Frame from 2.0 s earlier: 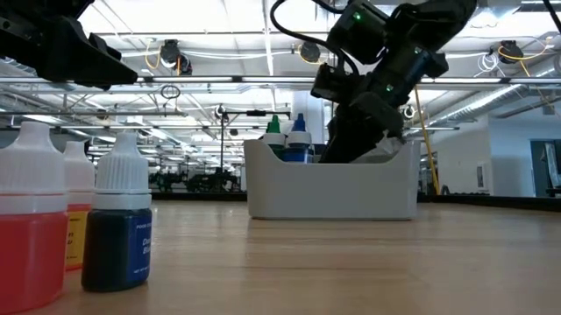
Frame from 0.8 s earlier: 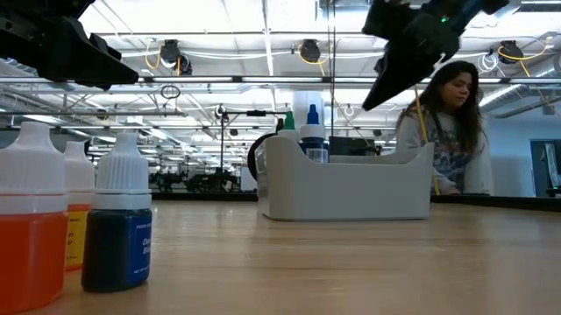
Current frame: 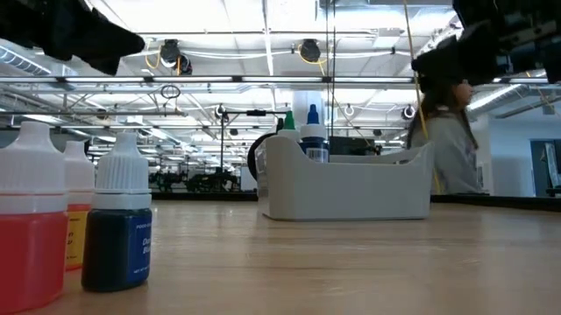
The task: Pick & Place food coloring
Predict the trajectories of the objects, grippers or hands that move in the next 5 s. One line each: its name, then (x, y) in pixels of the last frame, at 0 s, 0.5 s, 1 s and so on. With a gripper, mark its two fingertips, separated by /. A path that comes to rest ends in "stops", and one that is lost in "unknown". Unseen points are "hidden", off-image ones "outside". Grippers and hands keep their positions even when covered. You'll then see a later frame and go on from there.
robot's left gripper: (145, 42)/(142, 40) (139, 29)/(135, 25) outside outside outside outside outside outside outside outside outside
robot's right gripper: (413, 65)/(413, 65) (428, 61)/(428, 61) stops

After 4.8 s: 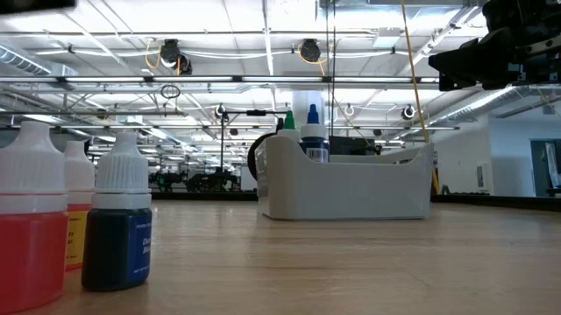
black food coloring bottle: hidden (191, 2) (287, 60) (324, 72) (363, 102) hidden hidden hidden hidden hidden hidden
robot's left gripper: outside outside (287, 61)/(286, 58) (324, 74)/(325, 72) (361, 102)/(362, 101) (364, 156)/(365, 157) (357, 178)/(358, 179) (353, 182)/(353, 184) (360, 178)/(362, 182) outside outside
robot's right gripper: (431, 61)/(431, 61) (432, 65)/(432, 65) (434, 77)/(434, 77) (434, 76)/(434, 76) (432, 68)/(432, 68) (432, 66)/(432, 66) (432, 66)/(432, 66) (432, 66)/(432, 66) (432, 66)/(432, 66) (434, 76)/(434, 76) (430, 72)/(430, 72)

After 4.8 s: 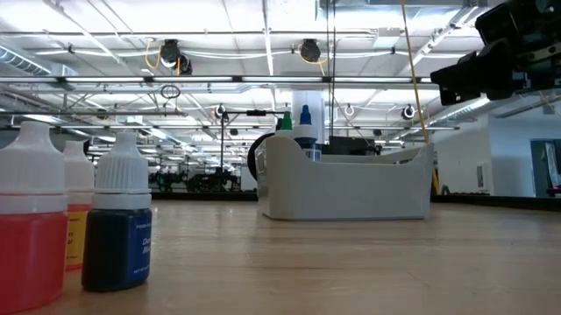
dark blue food coloring bottle: (118, 214) (118, 214) (118, 214) (118, 214) (118, 214) (119, 214) (122, 214) (138, 208) (214, 143) (308, 29) (351, 140)
robot's left gripper: outside (91, 30)/(89, 30) (130, 77)/(129, 77) (115, 123)/(111, 123) (112, 127)/(107, 127) stops
robot's right gripper: (434, 77)/(434, 77) (422, 48)/(422, 48) (370, 28)/(370, 28) outside/(215, 15) (116, 109)/(118, 119) (76, 181)/(93, 178) (81, 182)/(93, 179) (95, 190)/(99, 188) (185, 63)/(182, 69) (310, 23)/(308, 25) (347, 147)/(347, 147)

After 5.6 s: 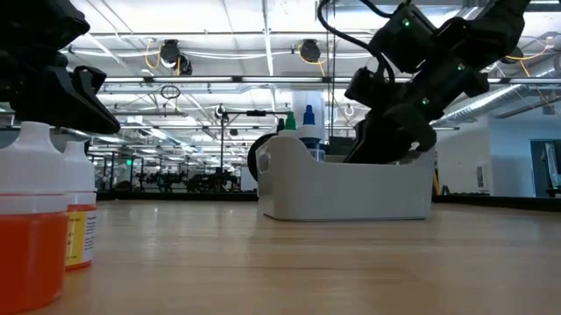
robot's left gripper: (120, 130)/(116, 130) (121, 129)/(117, 129) (131, 101)/(127, 99) (138, 46)/(137, 45) outside outside (0, 176)/outside outside outside outside outside
robot's right gripper: (340, 182)/(339, 181) (339, 170)/(338, 169) (394, 68)/(393, 69) (428, 49)/(428, 49) (432, 39)/(432, 39) stops

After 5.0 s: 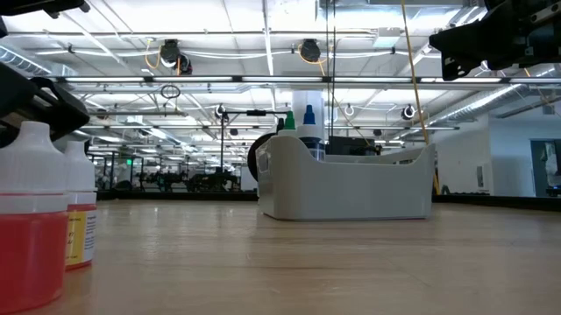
red food coloring bottle: hidden hidden (374, 72) (376, 120) (379, 168) hidden hidden hidden hidden hidden hidden
robot's left gripper: outside outside (381, 65)/(383, 63) (384, 150)/(387, 150) (385, 161)/(387, 161) (395, 160)/(397, 161) (399, 158)/(402, 158) outside (151, 23)/(150, 22) (147, 97)/(146, 97) (135, 112)/(132, 109)
robot's right gripper: (432, 40)/(432, 40) (432, 40)/(432, 40) (431, 43)/(431, 43) (430, 43)/(430, 43) (430, 40)/(430, 40) (430, 42)/(430, 42) (430, 42)/(430, 42) (431, 46)/(431, 46) (424, 50)/(424, 50) (345, 22)/(345, 22) outside

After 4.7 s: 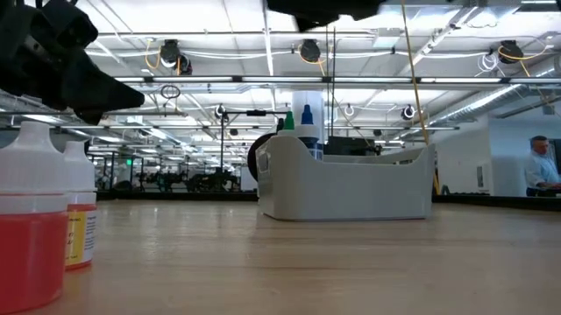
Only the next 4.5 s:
orange food coloring bottle: (25, 220) (25, 220) (25, 220) (25, 220) (25, 220) (25, 220) (85, 154) (160, 72) (238, 19) (323, 81)
robot's left gripper: (144, 99)/(143, 97) (134, 117)/(130, 114) stops
robot's right gripper: (265, 7)/(265, 7) outside outside outside/(7, 143) outside outside outside outside outside (345, 33)/(343, 36)

